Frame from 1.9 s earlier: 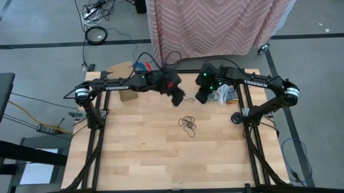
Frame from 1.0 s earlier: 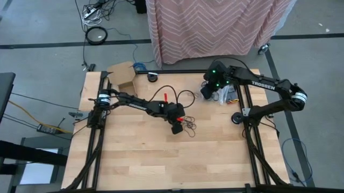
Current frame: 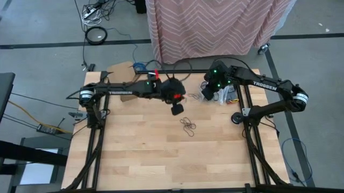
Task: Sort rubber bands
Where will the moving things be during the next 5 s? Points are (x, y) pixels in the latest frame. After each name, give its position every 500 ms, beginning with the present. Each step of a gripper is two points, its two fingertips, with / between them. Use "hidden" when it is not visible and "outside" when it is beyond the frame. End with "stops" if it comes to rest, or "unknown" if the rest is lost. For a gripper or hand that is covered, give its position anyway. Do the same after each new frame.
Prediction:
black rubber band: (183, 100) (185, 97) (187, 95) (189, 92) (190, 95) (190, 97) (189, 98) (188, 100) (188, 93) stops
clear plastic bag: (198, 93) (195, 96) (193, 100) (191, 103) (191, 103) (191, 102) (191, 102) (191, 102) (191, 104) (191, 104) (193, 99)
robot's left gripper: (183, 98)/(183, 98) (189, 82)/(189, 82) (190, 81)/(190, 81) (189, 85)/(189, 85) (190, 88)/(190, 88) (190, 92)/(190, 92) (190, 94)/(190, 94) (188, 93)/(188, 93) (189, 81)/(189, 81) (190, 86)/(190, 86) (189, 84)/(189, 86)
robot's right gripper: (202, 92)/(202, 92) (201, 97)/(201, 97) (199, 103)/(199, 103) stops

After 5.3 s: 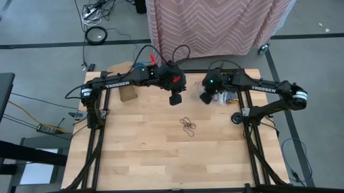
black rubber band: (192, 91) (194, 89) (196, 90) (198, 91) (200, 91) (200, 91) (200, 91) (200, 91) (200, 91) (200, 91) (194, 98)
black rubber band: (188, 123) (188, 123) (188, 123) (188, 123) (188, 123) (189, 122) (189, 122) (189, 122) (189, 122) (188, 122) (184, 101)
robot's left gripper: (186, 88)/(186, 89) (182, 91)/(182, 93) (180, 112)/(180, 113) (185, 108)/(185, 109) (183, 117)/(184, 120) (180, 118)/(180, 120) (182, 119)/(182, 119) (181, 115)/(182, 119) (181, 116)/(182, 119) (180, 117)/(180, 117) (184, 94)/(184, 94)

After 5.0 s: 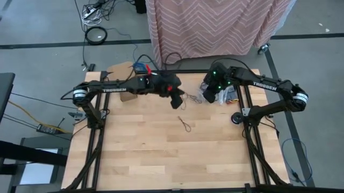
black rubber band: (194, 98) (192, 103) (191, 105) stops
black rubber band: (184, 101) (190, 89) (192, 84) (191, 88) (191, 90) (190, 90) (191, 87) (190, 89) (191, 90) stops
black rubber band: (185, 124) (178, 127) stops
clear plastic bag: (197, 94) (194, 98) (192, 100) (191, 102) stops
robot's left gripper: (184, 94)/(184, 94) (190, 80)/(190, 80) (190, 78)/(190, 78) (190, 78)/(190, 78) (190, 82)/(190, 82) (190, 81)/(190, 81) (192, 79)/(192, 79) (190, 82)/(190, 82) (191, 83)/(191, 83) (190, 83)/(190, 83) (188, 83)/(188, 83)
robot's right gripper: (203, 94)/(204, 94) (201, 98)/(201, 98) (201, 99)/(201, 99) stops

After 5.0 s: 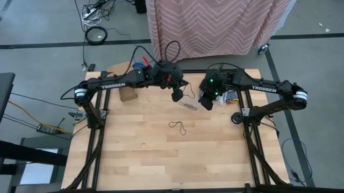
black rubber band: (189, 92) (190, 90) (191, 95) (192, 95) (192, 97) (192, 98) (192, 100) (192, 101) (193, 101) (190, 101) (188, 102)
robot's left gripper: (188, 83)/(188, 83) (192, 82)/(192, 82) (191, 91)/(191, 91) (191, 85)/(192, 88) (182, 94)/(182, 96) (184, 92)/(185, 95) (184, 94)/(186, 99) (187, 100)/(187, 102) (189, 97)/(189, 98) (186, 98)/(186, 98) (186, 95)/(186, 97)

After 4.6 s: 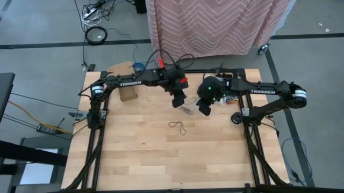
black rubber band: (186, 110) (185, 110) (185, 111) (185, 110) (185, 109) (184, 106) (184, 103) stops
clear plastic bag: (189, 106) (188, 107) (188, 107) (188, 107) (188, 105) (188, 103) (189, 101) (188, 100) stops
robot's left gripper: (185, 97)/(185, 98) (186, 94)/(186, 97) (184, 96)/(185, 99) (185, 95)/(185, 95) (189, 90)/(189, 90) (187, 94)/(187, 94) (189, 94)/(189, 94) (189, 92)/(189, 92) (184, 90)/(184, 90) (186, 96)/(186, 96) (187, 92)/(187, 94)

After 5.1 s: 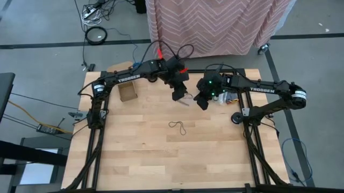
black rubber band: (187, 96) (187, 98) (185, 98) (184, 99) (183, 99) (182, 99) (182, 100) (181, 101) stops
black rubber band: (178, 127) (178, 127) (178, 127) (178, 127) (177, 124) (175, 120) (176, 114) (180, 103) (183, 92) (185, 87) (185, 87)
robot's left gripper: (186, 90)/(187, 93) (183, 91)/(184, 95) (176, 110)/(176, 113) (170, 119)/(171, 122) (170, 121)/(171, 124) (169, 122)/(169, 122) (175, 103)/(175, 103) (182, 83)/(182, 83) (183, 80)/(183, 80) (184, 79)/(184, 79) (187, 79)/(187, 79)

